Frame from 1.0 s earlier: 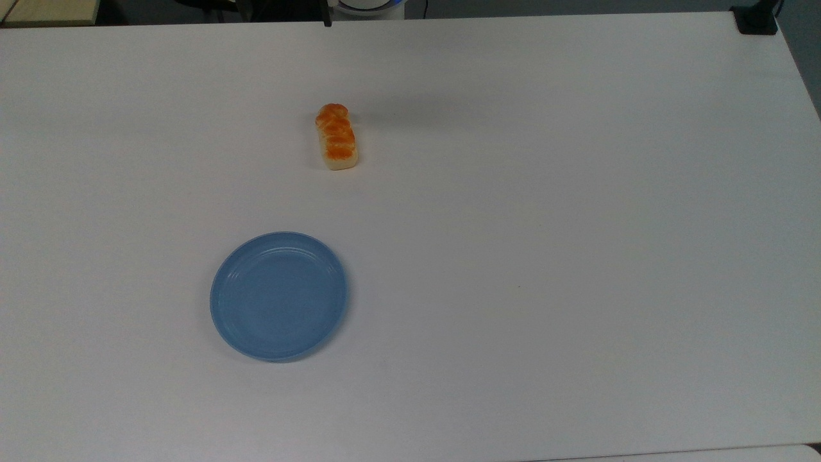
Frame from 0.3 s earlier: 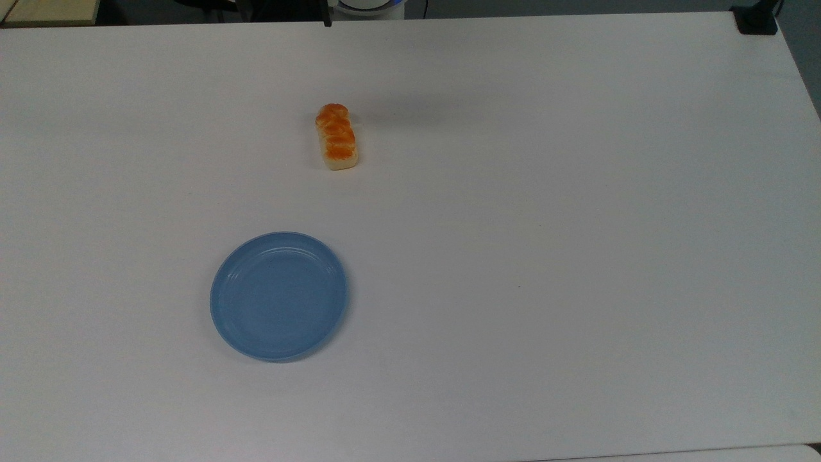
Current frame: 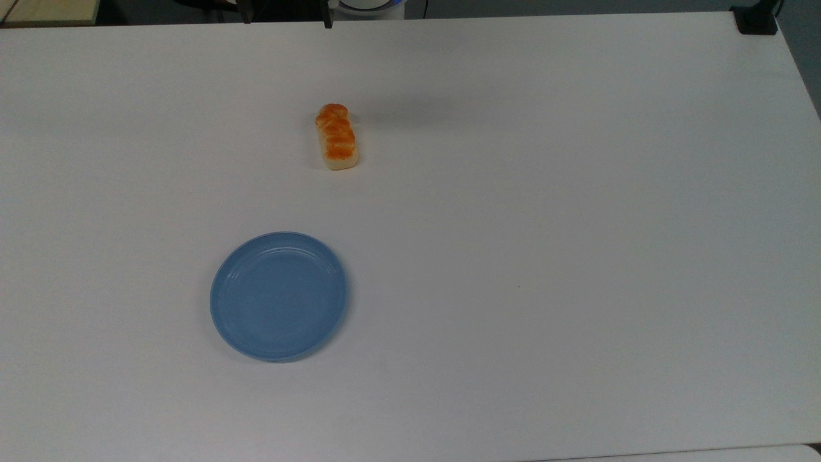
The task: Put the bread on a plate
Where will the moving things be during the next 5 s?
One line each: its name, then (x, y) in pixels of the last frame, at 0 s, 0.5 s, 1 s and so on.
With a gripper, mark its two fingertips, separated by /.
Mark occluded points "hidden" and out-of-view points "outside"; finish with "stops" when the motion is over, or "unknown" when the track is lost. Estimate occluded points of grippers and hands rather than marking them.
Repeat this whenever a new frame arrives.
golden bread roll: (337, 136) (337, 136) (337, 136) (337, 136) (337, 136) (337, 136) (333, 142) (313, 174) (285, 237) (271, 270) (260, 277)
blue plate: (278, 296) (278, 296) (278, 296) (278, 296) (278, 296) (278, 296) (278, 296) (278, 296) (275, 303) (267, 319) (264, 325)
black two-finger gripper: (248, 22)/(328, 27) (260, 44)/(337, 41) (290, 97)/(358, 86) (306, 103)/(368, 92) (309, 115)/(365, 103) (315, 137)/(360, 126) (315, 150)/(350, 142) (294, 178)/(331, 176) (268, 236)/(305, 244) (257, 266)/(290, 278) (247, 270)/(279, 286)

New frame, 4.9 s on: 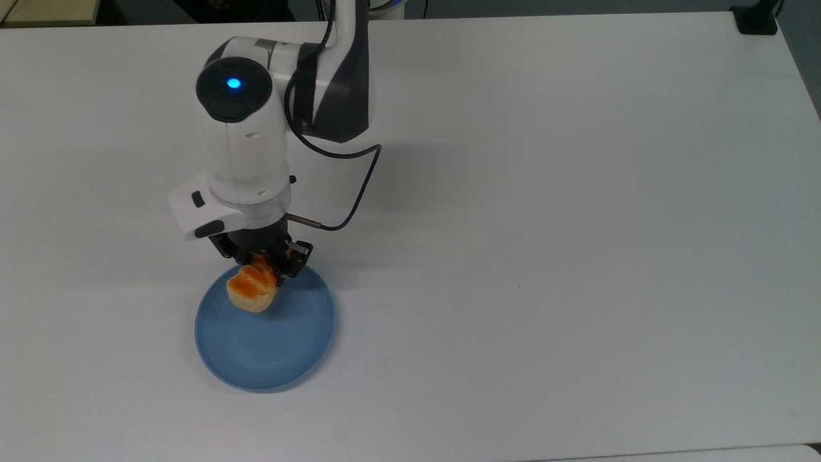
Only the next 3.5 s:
golden bread roll: (260, 276) (258, 278) (267, 306) (275, 329) stops
black two-finger gripper: (248, 269)/(280, 285) (244, 271)/(277, 289) (239, 282)/(283, 305) (232, 287)/(287, 314) (211, 242)/(276, 266) (187, 140)/(267, 150) outside outside

